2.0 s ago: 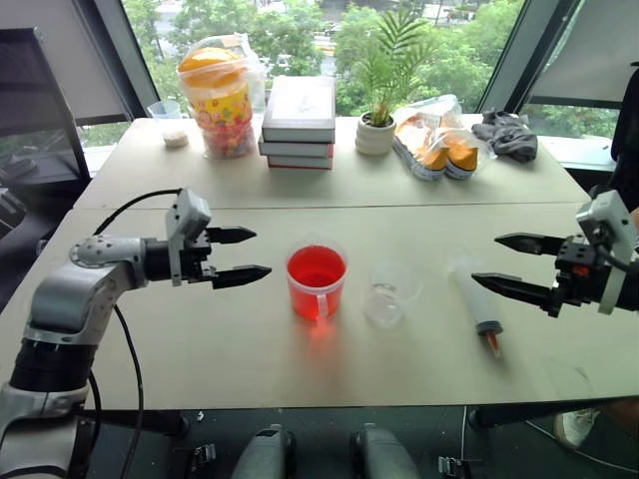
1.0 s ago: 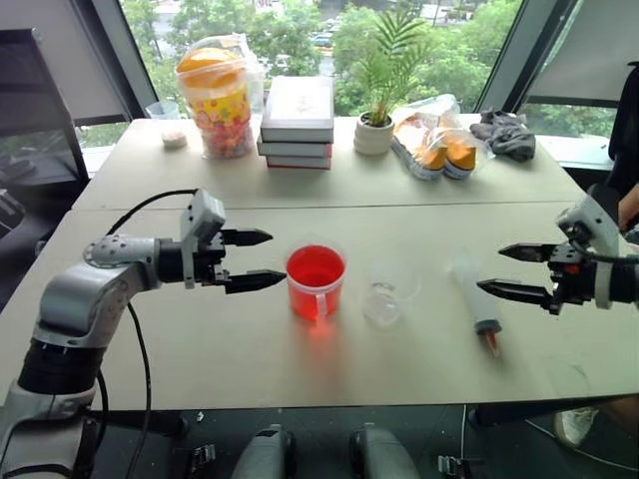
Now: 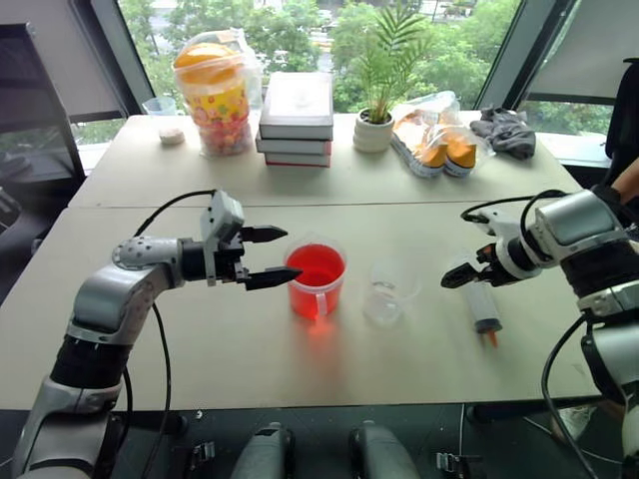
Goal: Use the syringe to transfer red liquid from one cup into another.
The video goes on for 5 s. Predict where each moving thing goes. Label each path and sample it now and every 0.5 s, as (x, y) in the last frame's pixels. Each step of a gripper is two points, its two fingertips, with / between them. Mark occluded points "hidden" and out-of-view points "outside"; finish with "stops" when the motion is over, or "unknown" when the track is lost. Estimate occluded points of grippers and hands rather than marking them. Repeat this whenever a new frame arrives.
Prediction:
large clear plastic syringe: (476, 296) (477, 274) (446, 179) (377, 159) (342, 203) (328, 221) (329, 224) (327, 230) (332, 221) (330, 218) (328, 214)
left gripper: (289, 233)/(304, 271) (286, 232)/(302, 270) (270, 218)/(285, 256) (268, 195)/(280, 231) (288, 186)/(294, 226) (312, 183)/(314, 229) (339, 186)/(339, 236) (340, 189)/(345, 201) (345, 178)/(350, 187) (344, 169)/(350, 178) (341, 162)/(346, 171)
right gripper: (449, 272)/(441, 285) (458, 256)/(451, 265) (439, 169)/(423, 176) (390, 143)/(353, 161) (351, 189)/(321, 206) (336, 208)/(308, 225) (336, 210)/(309, 227) (336, 215)/(308, 234) (340, 207)/(312, 224) stops

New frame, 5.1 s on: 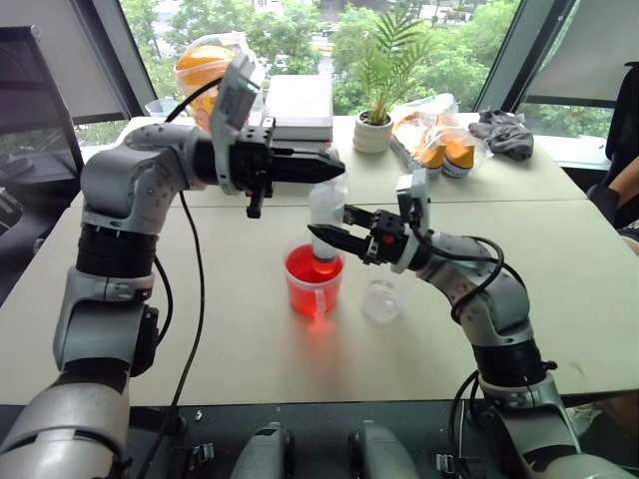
large clear plastic syringe: (327, 214) (329, 207) (326, 197) (387, 140) (411, 199) (409, 206) (406, 210) (403, 215) (403, 219) stops
left gripper: (340, 161)/(345, 170) (341, 151)/(342, 183) (289, 157)/(296, 197) (313, 141)/(320, 182) (372, 120)/(377, 166) (396, 119)/(408, 159) (419, 125)/(425, 153) (421, 150)/(426, 158) (417, 160)/(421, 168) (415, 168)/(420, 175) (370, 166)/(373, 209)
right gripper: (335, 209)/(308, 227) (335, 203)/(308, 221) (334, 195)/(306, 213) (396, 142)/(357, 159) (421, 196)/(387, 209) (417, 202)/(383, 217) (414, 206)/(380, 222) stops

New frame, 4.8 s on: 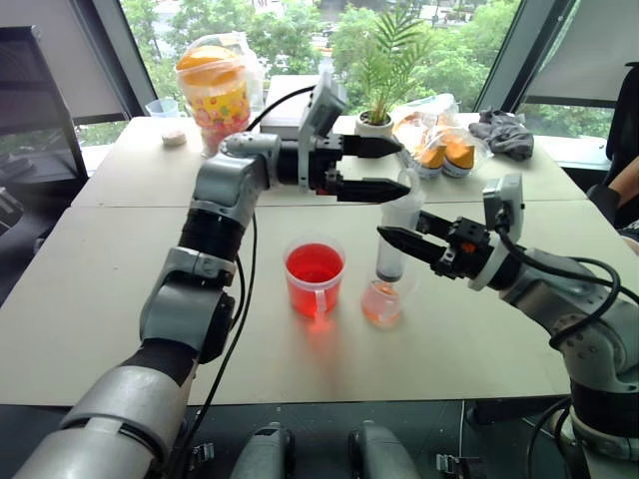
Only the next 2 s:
large clear plastic syringe: (399, 227) (410, 216) (482, 157) (473, 263) (462, 281)
left gripper: (403, 148)/(410, 190) (319, 194)/(316, 237) (321, 198)/(321, 241) (320, 211)/(322, 255) (315, 215)/(318, 259)
right gripper: (408, 212)/(376, 229) (421, 203)/(387, 217) (491, 143)/(459, 151) (461, 241)/(448, 250) (434, 257)/(426, 266)

